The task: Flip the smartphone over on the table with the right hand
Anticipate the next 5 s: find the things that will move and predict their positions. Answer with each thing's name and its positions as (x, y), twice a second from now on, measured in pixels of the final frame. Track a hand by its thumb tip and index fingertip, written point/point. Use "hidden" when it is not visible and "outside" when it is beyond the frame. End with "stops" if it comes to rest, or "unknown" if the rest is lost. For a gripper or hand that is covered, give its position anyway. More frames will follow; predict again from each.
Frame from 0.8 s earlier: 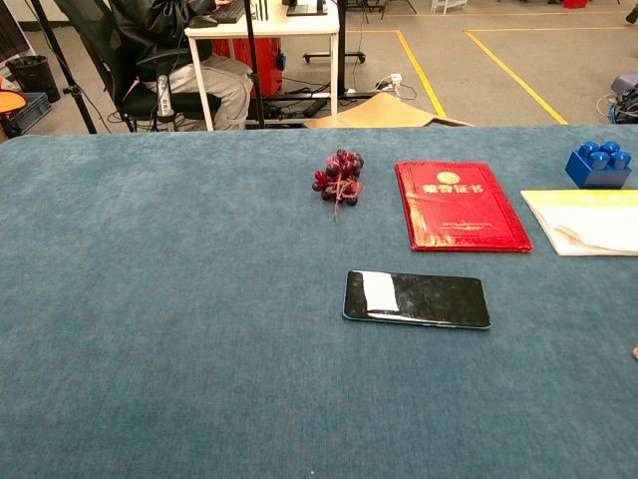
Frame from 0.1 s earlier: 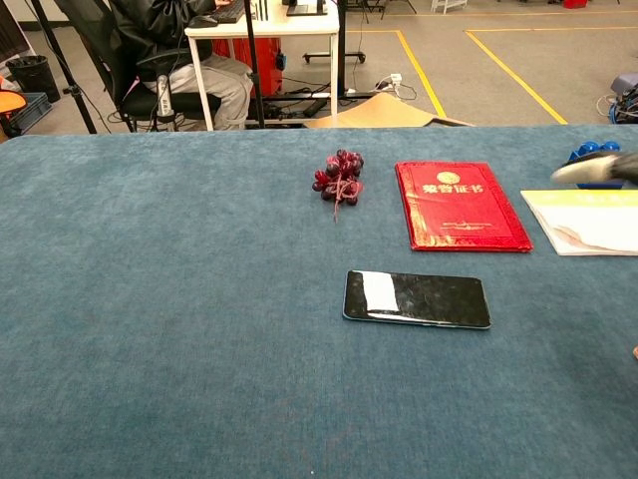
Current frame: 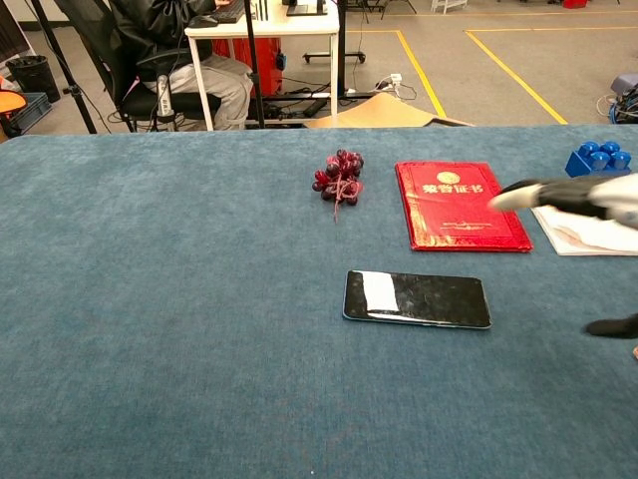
light blue smartphone: (417, 299) (417, 299) (417, 299) (417, 299) (416, 298) (409, 291) (399, 293) (394, 307) (389, 295) stops
right robot hand: (586, 328)/(489, 205) (435, 333)/(367, 249) (432, 335)/(372, 257) (430, 332)/(376, 262) (427, 328)/(376, 264) (422, 317)/(377, 268) (416, 308)/(378, 277) (412, 301)/(379, 281) (402, 258)/(378, 243) (429, 188)/(392, 167) (636, 92)/(617, 66)

